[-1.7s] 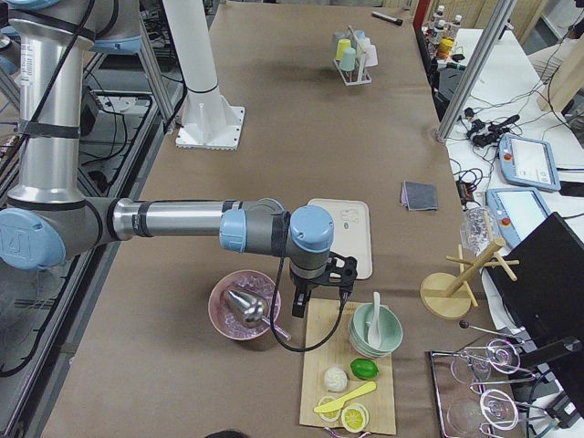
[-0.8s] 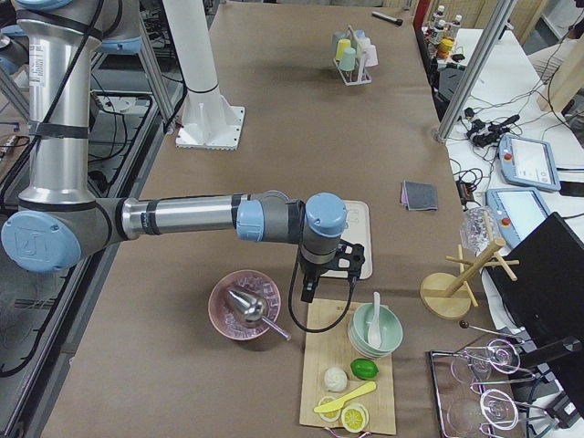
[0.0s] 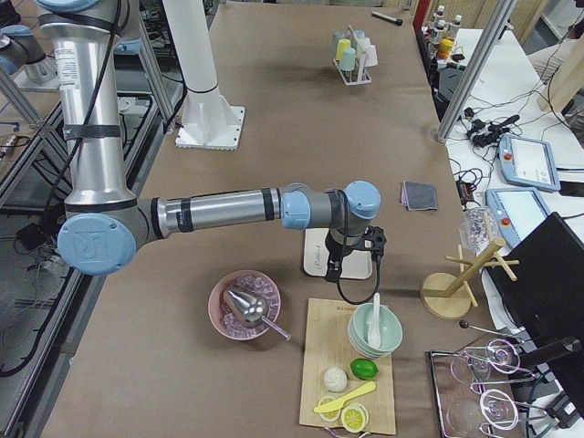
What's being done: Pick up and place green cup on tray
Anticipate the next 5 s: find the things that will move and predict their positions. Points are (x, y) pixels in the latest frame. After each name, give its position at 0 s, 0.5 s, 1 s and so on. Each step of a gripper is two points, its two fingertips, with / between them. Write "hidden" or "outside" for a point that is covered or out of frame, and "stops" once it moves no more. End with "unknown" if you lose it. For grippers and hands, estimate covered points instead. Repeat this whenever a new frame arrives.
robot's left gripper: outside/(339, 1) outside/(339, 1) outside/(339, 1) outside/(339, 1) outside/(339, 1) outside outside outside/(335, 4) (334, 16)/(326, 25) (328, 34)/(315, 45) (329, 35)/(313, 45)
robot's right gripper: (330, 251)/(328, 278) (334, 254)/(332, 281) (339, 252)/(337, 278) (342, 260)/(339, 285) (339, 261)/(336, 286) (335, 264)/(333, 286) (333, 266)/(332, 286) (331, 269)/(331, 285) (330, 273)/(329, 284) (329, 278)/(329, 282) (330, 278)/(330, 280)

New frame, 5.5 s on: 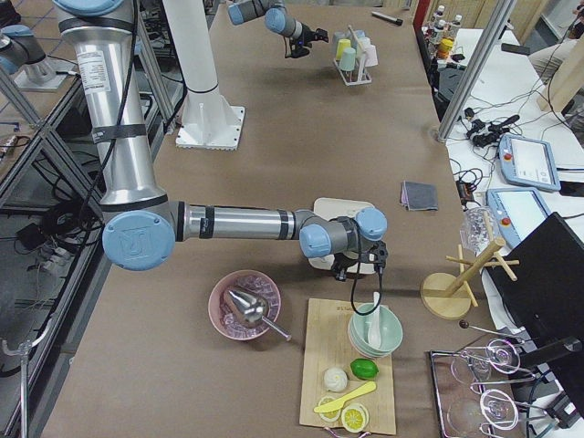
cream rectangular tray: (342, 235) (337, 227) (340, 205) (344, 181) (340, 159) (332, 138) (323, 122) (318, 117) stops
robot's left gripper: (328, 45)/(313, 50) (323, 48)/(310, 49) (323, 54)/(313, 53) (327, 59)/(318, 54) (333, 61)/(324, 55) (341, 64)/(331, 57) (347, 65)/(337, 59) (350, 66)/(340, 59) (351, 69)/(341, 60) (353, 67)/(343, 59) (355, 66)/(346, 59)
robot's right gripper: (334, 271)/(334, 272) (329, 261)/(329, 263) (324, 249)/(324, 250) (331, 224)/(331, 225) (333, 185)/(333, 187) (323, 158)/(323, 159) (313, 142)/(312, 142) (308, 137)/(308, 138) (308, 137)/(307, 139) (316, 133)/(314, 149) (327, 142)/(327, 162)

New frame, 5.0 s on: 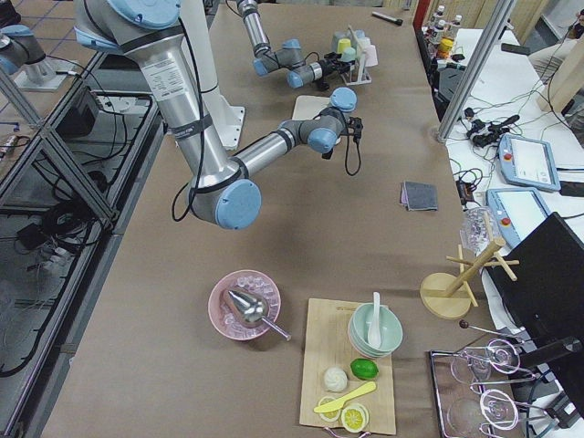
green cup: (348, 59) (348, 52) (349, 46) (350, 46) (350, 45) (344, 61) (336, 80) (328, 94) (323, 103) (322, 106) (322, 108)
robot's left gripper: (355, 66)/(345, 59) (357, 59)/(349, 53) (355, 44)/(347, 40) (357, 31)/(350, 30) (358, 41)/(351, 49) (353, 65)/(343, 78) (346, 90)/(334, 100) (336, 105)/(324, 112) (330, 110)/(317, 114) (330, 113)/(318, 117) (329, 116)/(317, 120)
robot's right gripper: (327, 141)/(327, 162) (333, 178)/(340, 200) (329, 211)/(337, 235) (331, 240)/(336, 267) (326, 257)/(324, 286) (321, 269)/(318, 299) (315, 275)/(312, 306) (314, 279)/(310, 310) (313, 281)/(308, 311) (307, 283)/(301, 314) (307, 281)/(300, 312)

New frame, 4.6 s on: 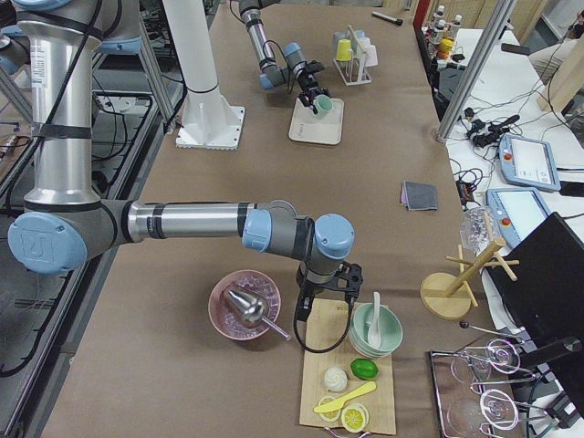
robot's left gripper: (330, 114)/(318, 117) (329, 117)/(317, 120) (328, 118)/(316, 121) (329, 115)/(313, 119) (325, 109)/(309, 113) (326, 99)/(310, 102) (348, 75)/(333, 82) (377, 57)/(365, 68) (395, 25)/(388, 37) (375, 3)/(375, 11) outside/(360, 6)

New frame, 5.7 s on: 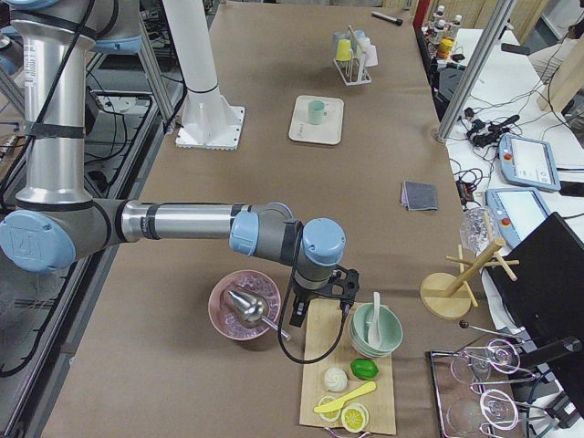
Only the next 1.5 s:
robot's left gripper: outside outside outside/(333, 1) outside/(333, 1)

